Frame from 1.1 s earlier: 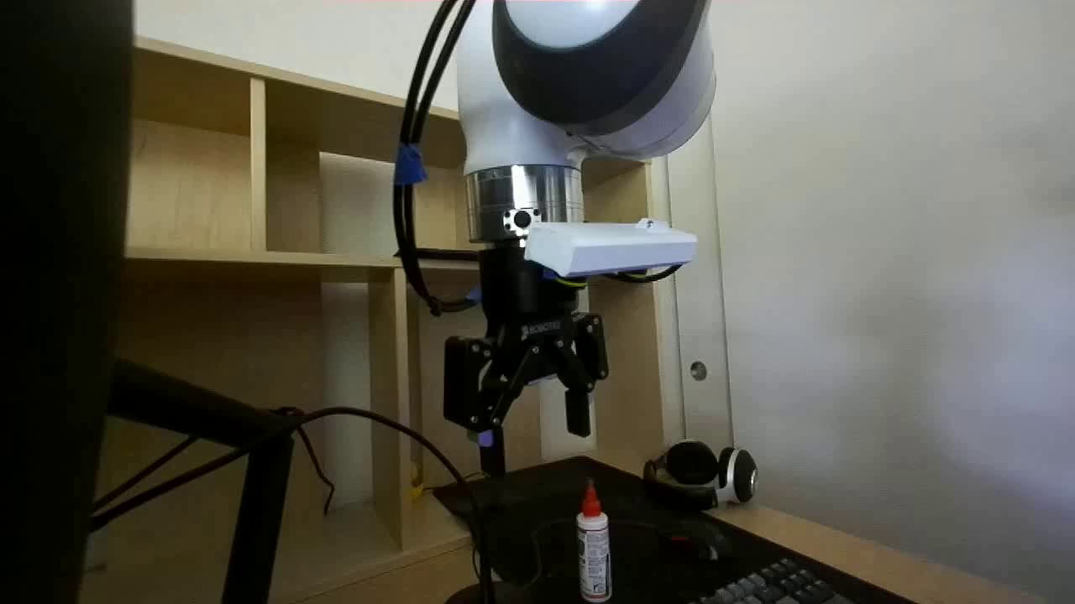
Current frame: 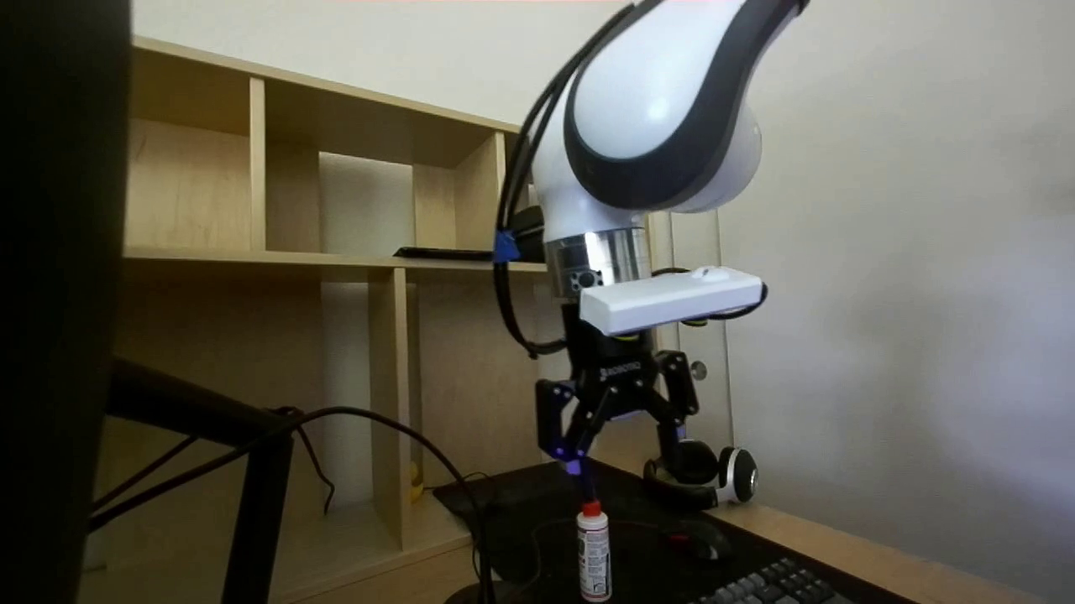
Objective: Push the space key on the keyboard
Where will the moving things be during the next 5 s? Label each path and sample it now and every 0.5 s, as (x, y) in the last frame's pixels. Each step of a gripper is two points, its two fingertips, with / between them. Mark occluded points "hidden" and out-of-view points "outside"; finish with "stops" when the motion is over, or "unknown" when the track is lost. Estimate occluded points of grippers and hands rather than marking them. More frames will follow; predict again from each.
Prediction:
gripper: (666, 466)/(588, 497) (784, 524)/(690, 555) (846, 553)/(746, 581) (916, 600)/outside outside outside outside outside outside outside (869, 587)/(758, 588)

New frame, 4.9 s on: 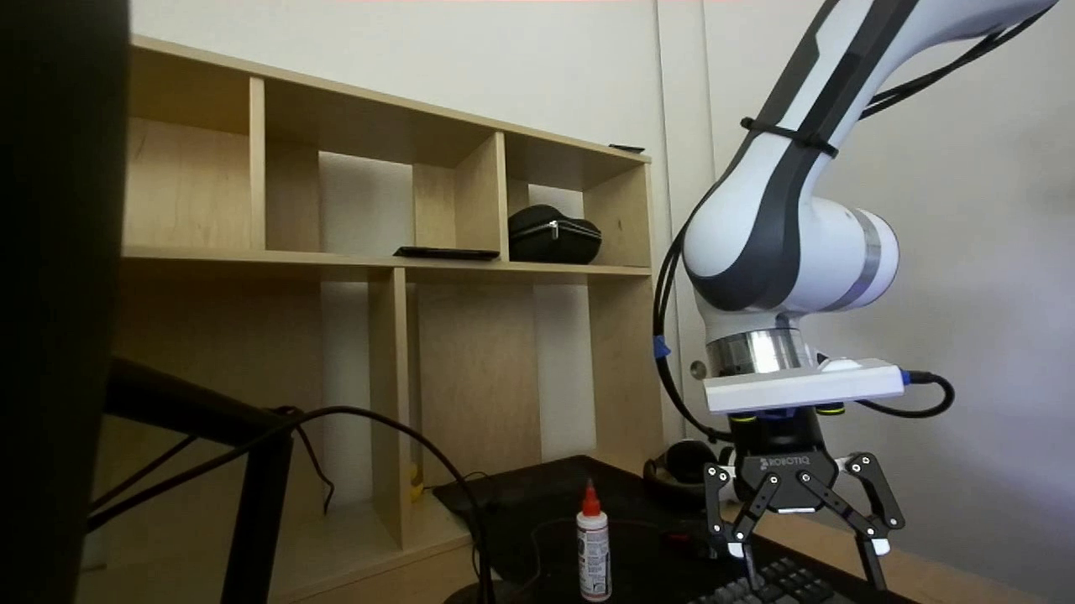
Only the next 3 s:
gripper: (868, 587)/(758, 588) (865, 589)/(754, 588) (885, 602)/(766, 602) (885, 602)/(766, 602) outside outside outside

